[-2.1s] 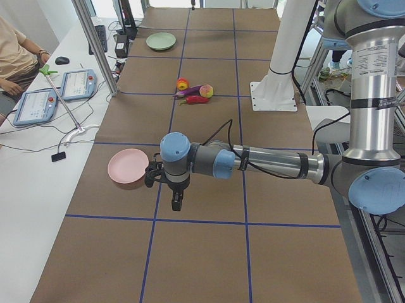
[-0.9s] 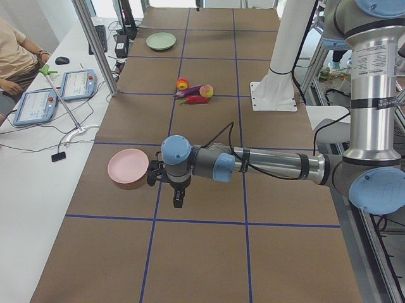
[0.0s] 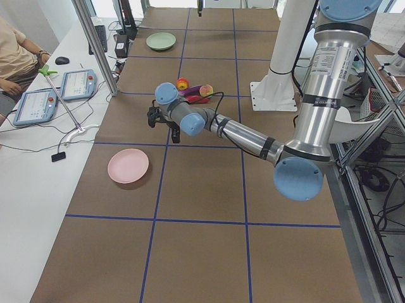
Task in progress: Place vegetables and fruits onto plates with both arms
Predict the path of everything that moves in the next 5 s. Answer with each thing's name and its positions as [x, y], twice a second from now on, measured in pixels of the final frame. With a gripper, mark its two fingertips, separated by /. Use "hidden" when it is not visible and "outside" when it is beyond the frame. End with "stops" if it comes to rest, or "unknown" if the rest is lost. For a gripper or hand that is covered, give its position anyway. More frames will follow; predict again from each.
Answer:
red chili pepper: [196, 100] [196, 100] [196, 100] [196, 100] [196, 100] [186, 108] [168, 122] [151, 136] [132, 151] [126, 157] [124, 160]
robot's left gripper: [178, 140]/[179, 124] [185, 119]/[186, 105] [189, 105]/[191, 94] [195, 103]/[198, 93] [195, 104]/[198, 95] [195, 103]/[196, 99] [179, 103]/[180, 99] [154, 134]/[155, 130] [134, 156]/[134, 152] [123, 161]/[122, 156] [121, 160]/[118, 148]
robot's right gripper: [201, 18]/[200, 15] [203, 25]/[201, 23] [202, 30]/[199, 28] [202, 31]/[200, 29] [203, 32]/[200, 30] [203, 32]/[201, 30] [199, 34]/[197, 32] [197, 57]/[198, 53] [202, 71]/[204, 66] [201, 74]/[203, 69] [191, 77]/[195, 71]

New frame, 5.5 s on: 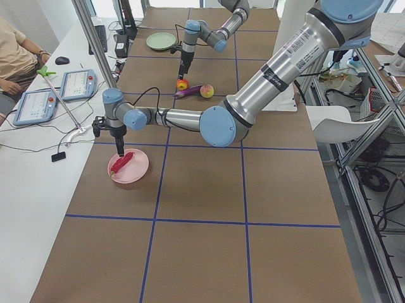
red-orange pomegranate: [182, 84] [182, 84] [182, 84] [182, 84] [182, 83] [182, 83] [172, 70] [167, 57] [163, 44] [159, 33] [161, 34]
robot's left gripper: [122, 156]/[121, 144] [122, 153]/[121, 140] [122, 150]/[122, 137] [123, 148]/[122, 136] [123, 148]/[122, 136] [123, 147]/[122, 134] [127, 140]/[126, 127] [148, 119]/[145, 107] [170, 99]/[164, 89] [188, 92]/[181, 84] [192, 93]/[186, 86]
robot's right gripper: [182, 79]/[186, 74] [177, 80]/[184, 77] [176, 80]/[185, 77] [176, 81]/[186, 78] [179, 84]/[188, 80] [179, 84]/[187, 81] [168, 70]/[176, 68] [156, 51]/[163, 48] [154, 38]/[159, 33] [157, 35]/[161, 30] [159, 35]/[163, 30]

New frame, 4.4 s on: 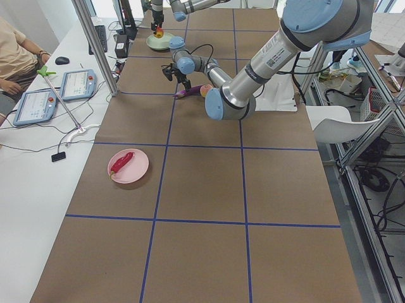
purple eggplant: [190, 91] [190, 90] [191, 90] [186, 88] [167, 86] [154, 100] [145, 127] [136, 153] [130, 167] stops
robot's left gripper: [187, 92]/[180, 84] [192, 93]/[186, 86] [192, 94]/[187, 89] [188, 90]/[185, 86] [168, 80]/[165, 76] [145, 108]/[142, 103] [134, 146]/[131, 142] [132, 168]/[128, 164] [130, 173]/[124, 169] [131, 165]/[117, 156] [131, 154]/[118, 146]
robot's right gripper: [156, 35]/[161, 30] [159, 35]/[163, 30] [158, 35]/[164, 29] [157, 33]/[163, 28] [164, 41]/[171, 37] [171, 51]/[179, 47] [174, 54]/[183, 51] [175, 56]/[184, 53] [178, 58]/[187, 56] [189, 65]/[198, 61] [199, 74]/[209, 71]

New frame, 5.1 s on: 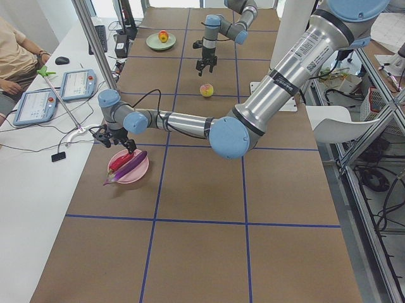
yellow-pink peach: [206, 91] [206, 91] [206, 91] [206, 91] [206, 91] [206, 91] [206, 91] [198, 82] [183, 66] [167, 49] [163, 42]
robot's left gripper: [131, 153]/[118, 144] [131, 146]/[118, 136] [136, 138]/[123, 128] [151, 146]/[143, 133] [161, 150]/[154, 135] [161, 149]/[154, 135] [162, 149]/[155, 135] [162, 149]/[155, 134] [162, 148]/[155, 133] [167, 146]/[160, 131] [172, 145]/[166, 129]
robot's right gripper: [201, 77]/[211, 73] [205, 84]/[215, 80] [205, 86]/[215, 82] [204, 87]/[215, 83] [203, 88]/[214, 85] [201, 91]/[213, 87] [202, 92]/[212, 89] [197, 88]/[207, 85] [177, 67]/[186, 64] [163, 50]/[170, 46] [160, 44]/[166, 38]

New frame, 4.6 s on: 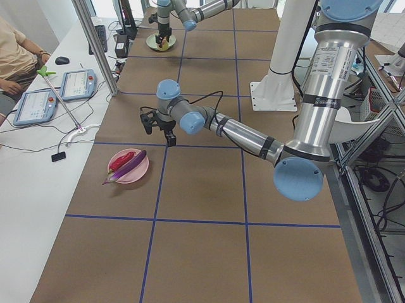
robot's left gripper: [169, 146]/[162, 131] [173, 144]/[166, 129] [174, 143]/[168, 128] [181, 152]/[179, 136] [188, 172]/[189, 155] [182, 193]/[182, 173] [174, 215]/[175, 193] [167, 212]/[169, 189] stops
robot's right gripper: [162, 48]/[168, 43] [161, 43]/[166, 38] [161, 41]/[167, 34] [168, 36]/[172, 30] [181, 26]/[185, 21] [193, 18]/[195, 14] [202, 13]/[202, 8] [202, 12]/[202, 7] [200, 9]/[199, 4] stops

